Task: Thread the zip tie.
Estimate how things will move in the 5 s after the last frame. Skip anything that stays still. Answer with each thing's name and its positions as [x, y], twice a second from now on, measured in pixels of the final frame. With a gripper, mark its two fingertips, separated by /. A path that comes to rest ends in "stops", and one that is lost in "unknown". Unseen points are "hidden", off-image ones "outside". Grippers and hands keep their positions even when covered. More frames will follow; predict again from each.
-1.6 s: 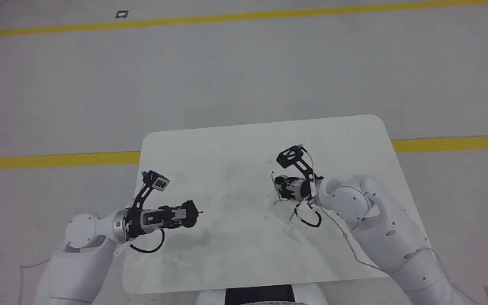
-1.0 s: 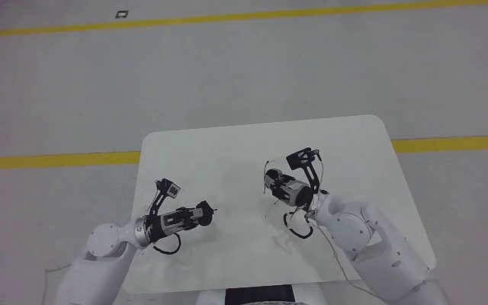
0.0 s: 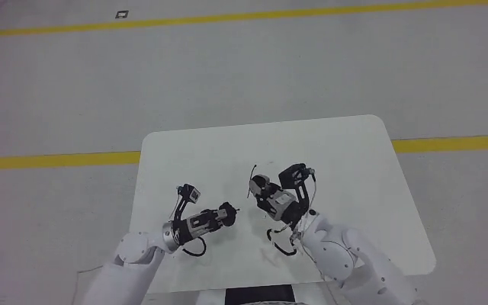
black zip tie: [250, 181] [247, 183] [243, 185] stops
robot's right gripper: [249, 181]/[250, 181] [248, 181]/[248, 181] [242, 186]/[242, 186] stops

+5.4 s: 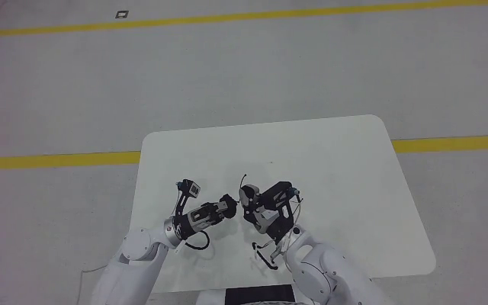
robot's right gripper: [239, 189]/[240, 189] [239, 191]/[239, 191] [241, 191]/[241, 191] [235, 194]/[250, 186] [240, 186]/[241, 185] [239, 189]/[239, 189] [239, 189]/[239, 189] [231, 198]/[254, 184] [242, 193]/[248, 189] stops

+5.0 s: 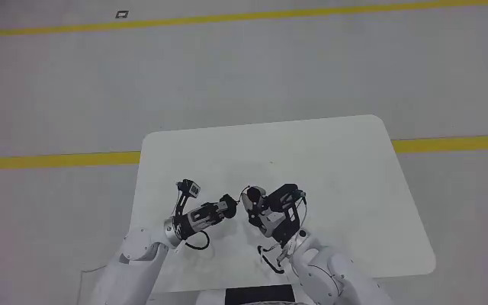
black zip tie: [242, 194] [242, 194] [242, 194] [244, 194] [243, 196] [243, 196] [244, 195] [236, 193] [220, 189] stops
black zip tie: [228, 205] [228, 205] [228, 205] [228, 205] [228, 205] [228, 205] [228, 205] [222, 204] [210, 201] stops
robot's left gripper: [235, 202]/[235, 201] [235, 202]/[235, 201] [235, 202]/[235, 201] [235, 202]/[235, 201] [235, 202]/[235, 201] [235, 202]/[235, 201] [235, 202]/[235, 201] [231, 196]/[231, 196] [214, 199]/[214, 198] [215, 195]/[215, 195] [215, 200]/[214, 199]
robot's right gripper: [241, 194]/[247, 191] [240, 196]/[247, 192] [237, 195]/[244, 191] [239, 190]/[240, 190] [238, 194]/[239, 193] [238, 195]/[238, 194] [232, 208]/[255, 191] [230, 220]/[263, 194] [245, 211]/[253, 206] [244, 210]/[247, 211] [255, 193]/[237, 214]

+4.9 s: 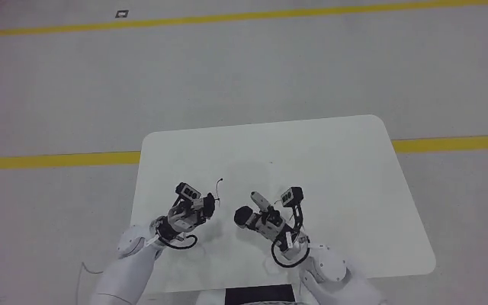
black zip tie: [217, 191] [214, 189] [214, 190] [213, 190] [213, 191] [212, 192] [215, 196] [220, 198] [225, 198] [229, 197] [231, 197]
robot's right gripper: [255, 193]/[237, 214] [256, 187]/[230, 215] [246, 188]/[222, 212] [231, 195]/[217, 210] [224, 196]/[214, 208] [222, 197]/[217, 203] [223, 198]/[223, 199] [231, 195]/[231, 195] [236, 194]/[236, 194] [240, 193]/[240, 194] [245, 193]/[245, 193]

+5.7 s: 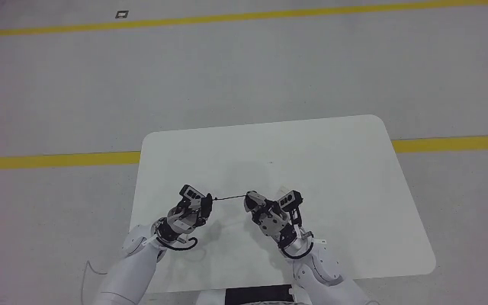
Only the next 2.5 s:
robot's right gripper: [248, 192]/[247, 192] [251, 190]/[251, 190] [254, 190]/[254, 190] [263, 185]/[247, 198] [282, 178]/[261, 196] [293, 174]/[275, 189]

